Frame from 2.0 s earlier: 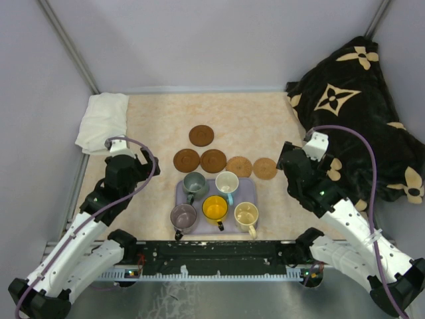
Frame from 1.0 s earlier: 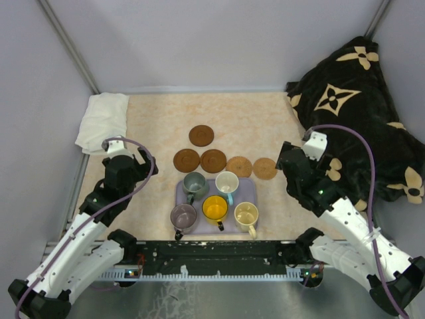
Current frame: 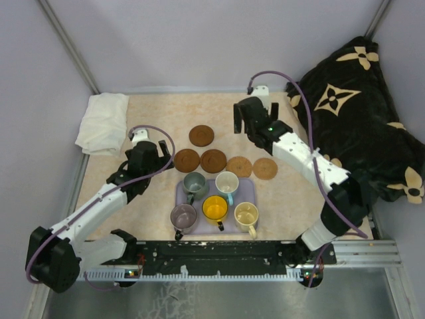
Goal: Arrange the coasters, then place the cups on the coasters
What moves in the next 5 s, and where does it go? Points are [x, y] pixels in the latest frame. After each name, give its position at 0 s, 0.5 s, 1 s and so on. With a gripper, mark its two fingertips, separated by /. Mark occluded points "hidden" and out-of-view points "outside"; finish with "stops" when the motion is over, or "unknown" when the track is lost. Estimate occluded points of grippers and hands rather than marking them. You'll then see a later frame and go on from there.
dark brown wooden coaster: [201, 136] [201, 136] [201, 136] [201, 136] [202, 137] [206, 137] [237, 137] [257, 137] [266, 138] [268, 136] [269, 136]
robot's left gripper: [148, 162]/[170, 156] [144, 160]/[165, 153] [146, 164]/[167, 157] [150, 166]/[168, 160] [148, 164]/[166, 157] [152, 164]/[161, 160] [163, 163]/[166, 162] [165, 160]/[167, 159] stops
robot's right gripper: [243, 123]/[267, 122] [218, 126]/[236, 122] [201, 127]/[220, 121] [202, 135]/[218, 129] [203, 138]/[218, 132] [209, 136]/[219, 133] [244, 136]/[254, 136] [264, 137]/[271, 139] [272, 138]/[280, 139] [273, 135]/[281, 136] [273, 134]/[283, 136]

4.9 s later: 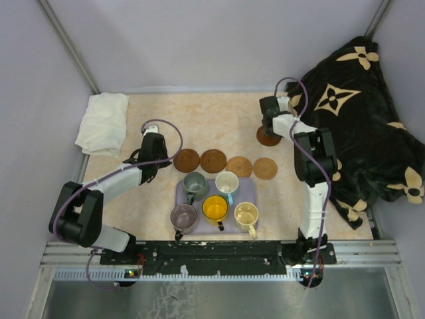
dark brown wooden coaster: [187, 160] [187, 160] [187, 160] [186, 160] [177, 154] [168, 151] [166, 150] [165, 149] [164, 148] [163, 142] [162, 141]
dark brown wooden coaster: [213, 161] [213, 161] [213, 161] [213, 161] [213, 161] [213, 161] [213, 161] [211, 160] [205, 155] [197, 146] [194, 141]
robot's left gripper: [163, 159]/[167, 158] [158, 158]/[166, 156] [163, 162]/[174, 160] [172, 159]/[182, 158] [170, 157]/[178, 155] [154, 153]/[160, 150] [153, 153]/[160, 150] [152, 152]/[158, 149] [151, 152]/[158, 149] [150, 146]/[156, 142] [150, 145]/[156, 141]
robot's right gripper: [273, 134]/[283, 135] [269, 131]/[281, 131] [258, 130]/[280, 132] [253, 143]/[275, 144] [244, 152]/[257, 151] [217, 152]/[226, 150] [216, 159]/[221, 157] [211, 163]/[216, 161] [200, 153]/[204, 152] [194, 145]/[198, 143] [189, 140]/[194, 138]

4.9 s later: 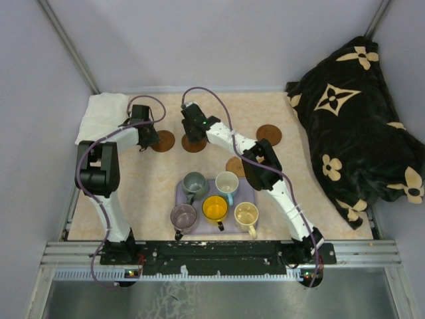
light tan woven coaster: [239, 167] [239, 167] [239, 167] [239, 167] [239, 167] [239, 167] [239, 167] [238, 165] [234, 159] [225, 148] [219, 140]
light tan woven coaster: [265, 168] [265, 168] [265, 168] [265, 168] [265, 168] [265, 168] [265, 168] [265, 168] [261, 161] [250, 148] [244, 139]
robot's left gripper: [149, 145]/[156, 141] [150, 143]/[157, 140] [149, 143]/[157, 139] [150, 136]/[159, 131] [156, 135]/[166, 131] [173, 149]/[184, 148] [167, 151]/[179, 150] [166, 153]/[178, 152] [165, 153]/[177, 152] [165, 154]/[176, 153] [162, 154]/[174, 153]
robot's right gripper: [190, 141]/[195, 139] [187, 138]/[193, 137] [187, 138]/[196, 135] [195, 131]/[205, 128] [225, 148]/[247, 143] [241, 164]/[264, 164] [242, 166]/[265, 167] [243, 171]/[265, 171] [240, 165]/[261, 165] [231, 154]/[252, 152] [223, 144]/[243, 141]

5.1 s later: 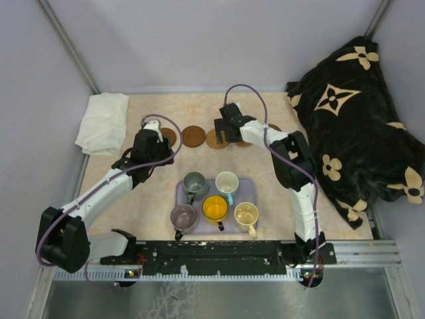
robot's left gripper: [162, 155]/[174, 154] [162, 155]/[174, 154] [162, 153]/[174, 153] [162, 154]/[174, 153] [162, 154]/[174, 153] [166, 152]/[175, 152] [198, 139]/[199, 140] [218, 142]/[219, 143] [233, 148]/[234, 149] [232, 157]/[233, 158] [232, 155]/[233, 156]
robot's right gripper: [223, 142]/[243, 139] [227, 139]/[247, 137] [227, 139]/[247, 136] [227, 139]/[246, 136] [230, 144]/[250, 140] [234, 127]/[248, 125] [262, 126]/[263, 126] [263, 129]/[263, 129] [262, 131]/[262, 131] [266, 124]/[266, 124] [267, 124]/[267, 124]

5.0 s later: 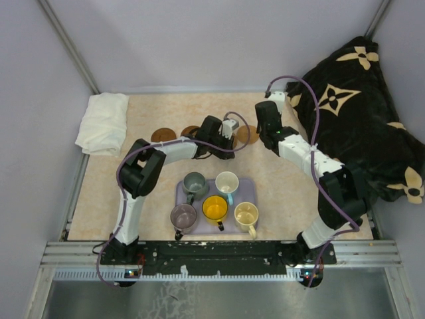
robot's left gripper: [232, 156]/[234, 157] [227, 151]/[228, 151] [227, 149]/[228, 149] [225, 148]/[226, 148] [224, 147]/[225, 147] [222, 146]/[224, 146] [217, 152]/[219, 152] [209, 144]/[211, 145] [188, 150]/[192, 151] [177, 153]/[180, 153] [170, 153]/[174, 153]
robot's right gripper: [267, 124]/[267, 124] [267, 124]/[267, 124] [267, 124]/[267, 124] [267, 124]/[267, 124] [267, 124]/[267, 124] [267, 126]/[267, 126] [268, 128]/[269, 128] [280, 127]/[280, 127] [275, 134]/[275, 134] [264, 136]/[264, 136] [257, 133]/[258, 133]

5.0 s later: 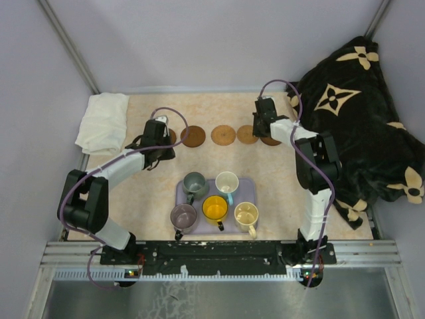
robot's left gripper: [170, 153]/[173, 153] [168, 153]/[172, 153] [168, 153]/[172, 153] [168, 154]/[172, 153] [168, 154]/[172, 153] [166, 148]/[170, 148] [155, 144]/[162, 143] [147, 154]/[167, 152] [144, 161]/[165, 159] [145, 164]/[166, 162] [145, 165]/[166, 162]
robot's right gripper: [257, 134]/[257, 134] [256, 135]/[256, 135] [258, 135]/[258, 135] [259, 134]/[259, 134] [257, 125]/[257, 125] [255, 119]/[270, 120] [279, 129]/[305, 135] [294, 149]/[319, 159] [292, 164]/[317, 173] [287, 168]/[312, 177] [291, 173]/[315, 183]

